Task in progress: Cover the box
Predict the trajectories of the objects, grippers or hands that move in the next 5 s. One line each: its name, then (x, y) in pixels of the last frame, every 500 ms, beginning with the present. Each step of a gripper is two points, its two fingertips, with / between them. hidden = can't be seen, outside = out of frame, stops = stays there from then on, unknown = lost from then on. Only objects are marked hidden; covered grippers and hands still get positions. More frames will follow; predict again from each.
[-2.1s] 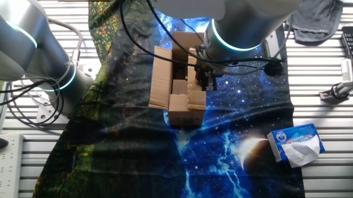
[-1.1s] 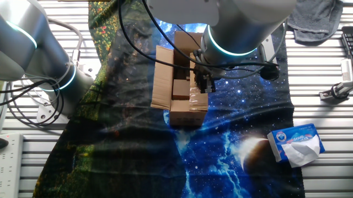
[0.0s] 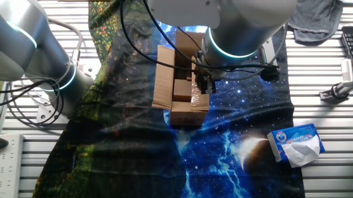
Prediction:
brown cardboard box: (184, 80) (182, 80) (181, 80) (181, 80) (181, 80) (181, 80) (181, 80) (181, 82) (181, 83) (181, 85) (181, 86)
gripper: (198, 83)/(198, 83) (197, 81)/(197, 81) (196, 76)/(196, 76) (202, 67)/(202, 67) (207, 49)/(207, 49) (209, 33)/(209, 33) (203, 29)/(203, 29) (197, 29)/(197, 29) (193, 32)/(193, 32) (191, 37)/(191, 37) (192, 38)/(192, 38)

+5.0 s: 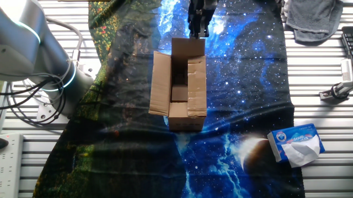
gripper: (192, 38)/(192, 38) (192, 41)/(192, 41) (191, 48)/(191, 48) (193, 53)/(193, 53) (194, 55)/(194, 55) (195, 59)/(195, 59) (194, 62)/(194, 62) (192, 63)/(192, 63) stops

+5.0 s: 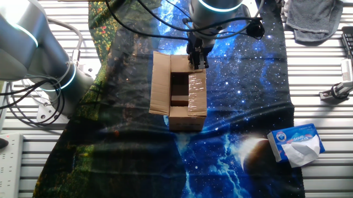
gripper: (191, 65)/(191, 65) (191, 65)/(191, 65) (190, 62)/(190, 62) (190, 62)/(190, 62) (186, 63)/(186, 63) (185, 64)/(185, 64) (184, 65)/(184, 65) (184, 65)/(184, 65) (185, 63)/(185, 63) (183, 61)/(183, 61) (184, 60)/(184, 60)

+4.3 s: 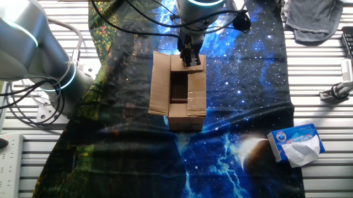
gripper: (184, 62)/(184, 62) (184, 60)/(184, 60) (181, 59)/(181, 59) (179, 61)/(179, 61) (172, 62)/(172, 62) (172, 63)/(172, 63) (172, 64)/(172, 64) (172, 65)/(172, 65) stops

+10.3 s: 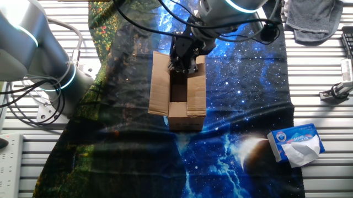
gripper: (170, 68)/(170, 68) (171, 71)/(171, 71) (171, 71)/(171, 71) (170, 70)/(170, 70) (171, 70)/(171, 70) (171, 70)/(171, 70) (170, 70)/(170, 70) (171, 70)/(171, 70) (170, 74)/(170, 74) stops

